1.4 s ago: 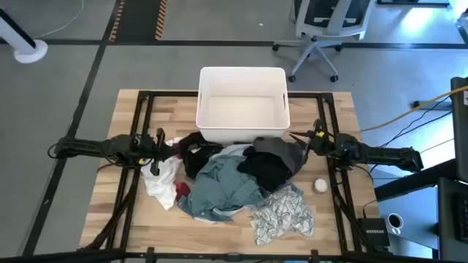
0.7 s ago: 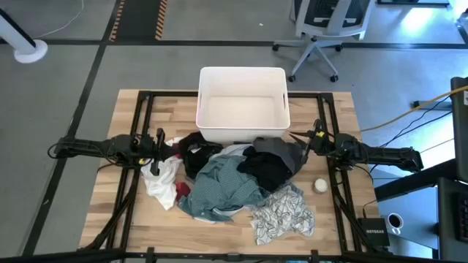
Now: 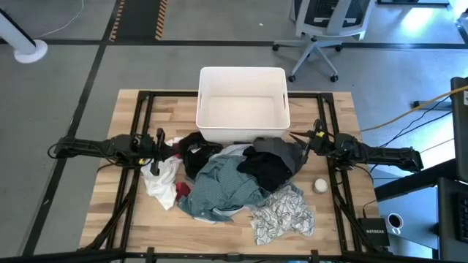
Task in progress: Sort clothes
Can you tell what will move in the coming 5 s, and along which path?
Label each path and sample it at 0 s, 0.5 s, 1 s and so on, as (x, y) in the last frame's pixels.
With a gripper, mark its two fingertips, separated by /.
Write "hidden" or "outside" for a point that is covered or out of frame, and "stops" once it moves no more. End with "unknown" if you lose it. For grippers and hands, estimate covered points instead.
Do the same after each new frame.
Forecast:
robot's left gripper: (181, 152)/(181, 152) (181, 152)/(181, 152) (181, 152)/(181, 152) (178, 147)/(178, 147) (171, 140)/(171, 140) (168, 139)/(168, 139) (168, 139)/(168, 139) (168, 138)/(168, 138) stops
robot's right gripper: (289, 135)/(290, 133) (289, 135)/(290, 133) (289, 135)/(290, 133) (289, 135)/(290, 133) (289, 137)/(290, 134) (298, 134)/(298, 131) (285, 155)/(284, 152) (279, 167)/(278, 165) (282, 163)/(281, 150) (278, 157)/(278, 146) (280, 150)/(280, 149)

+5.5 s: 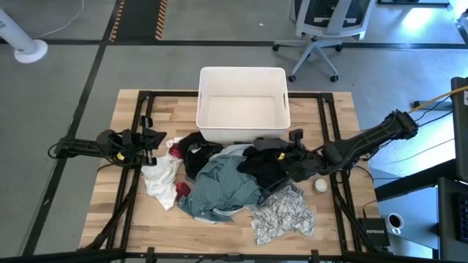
dark gray garment: (279, 153) (281, 148) (290, 135) (302, 114) (317, 82) (303, 80) (284, 97) (265, 113) (263, 119) stops
robot's right gripper: (280, 148)/(280, 148) (283, 135)/(283, 135) (296, 116)/(296, 116) (318, 84)/(318, 84) (351, 42)/(351, 42) (297, 28)/(297, 28) (263, 63)/(263, 63) (265, 98)/(265, 94) (274, 110)/(273, 94) (281, 142)/(276, 126) (280, 180)/(275, 165)

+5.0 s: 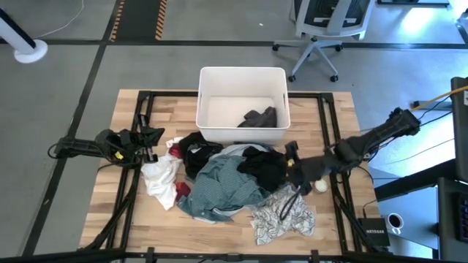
plain black garment: (265, 168) (265, 168) (265, 168) (264, 166) (267, 155) (272, 132) (271, 106) (264, 107) (255, 115) (252, 118) (252, 118)
robot's right gripper: (280, 180)/(275, 165) (272, 182)/(268, 168) (270, 177)/(266, 164) (264, 166)/(264, 166) (271, 153)/(271, 152) (294, 115)/(294, 115) (291, 88)/(292, 88) (268, 89)/(269, 89) (265, 99)/(270, 91) (265, 122)/(268, 110) (276, 164)/(274, 150)

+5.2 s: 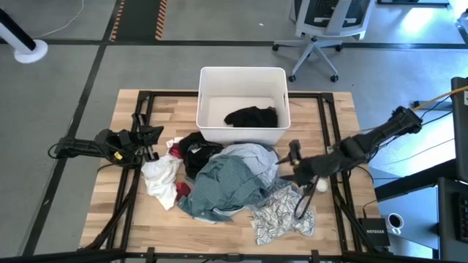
gray and white patterned garment: (282, 215) (282, 215) (282, 215) (282, 215) (282, 215) (282, 215) (280, 215) (282, 211) (282, 192) (280, 163) (278, 135)
robot's left gripper: (164, 128)/(164, 128) (164, 128)/(164, 128) (162, 127)/(162, 127) (183, 129)/(183, 129) (192, 128)/(192, 128) stops
robot's right gripper: (279, 179)/(275, 165) (274, 189)/(268, 177) (273, 185)/(268, 173) (275, 188)/(270, 176) (287, 211)/(279, 196) (282, 211)/(274, 197) (278, 206)/(274, 198) (280, 201)/(279, 199) (281, 192)/(281, 190) (279, 170)/(278, 168) (294, 114)/(295, 112)

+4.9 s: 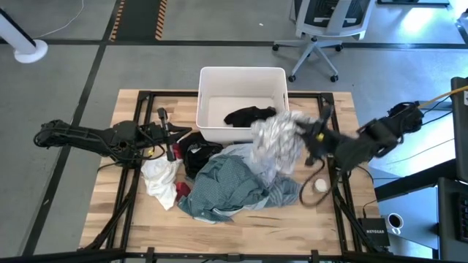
gray and white patterned garment: (279, 140) (270, 114) (261, 88) (258, 93) (255, 98) stops
robot's left gripper: (192, 129)/(192, 129) (192, 129)/(192, 129) (192, 129)/(192, 129) (192, 129)/(192, 129) (193, 131)/(193, 131) (196, 136)/(196, 136) (197, 138)/(197, 138) (194, 140)/(195, 145) (189, 143)/(192, 152) (188, 143)/(192, 151) (189, 139)/(190, 139)
robot's right gripper: (291, 127)/(291, 124) (285, 77)/(286, 74) (270, 76)/(271, 74) (263, 100)/(264, 94) (266, 105)/(267, 90) (268, 157)/(263, 142) (273, 181)/(268, 167) (272, 180)/(268, 166) (271, 178)/(267, 164) stops

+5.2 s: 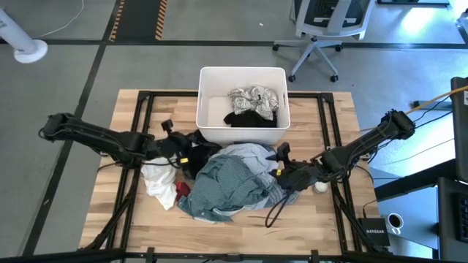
black garment with white label: (199, 153) (197, 155) (197, 158) (199, 161) (201, 164) (207, 162) (230, 138) (254, 91) (262, 96) (260, 104) (258, 108)
robot's left gripper: (191, 137)/(191, 137) (191, 140)/(191, 140) (198, 157)/(198, 157) (206, 161)/(206, 161) (209, 161)/(209, 162) (210, 148)/(209, 157) (198, 139)/(198, 151) (197, 137)/(198, 149) (197, 138)/(198, 150) (197, 139)/(198, 150) (194, 136)/(196, 146)
robot's right gripper: (269, 173)/(266, 159) (259, 175)/(257, 159) (235, 172)/(233, 156) (209, 174)/(207, 157) (200, 170)/(200, 168) (202, 163)/(202, 162) (227, 130)/(227, 128) (260, 71)/(261, 70) (261, 79)/(261, 78) (254, 93)/(255, 90) (260, 93)/(263, 79)

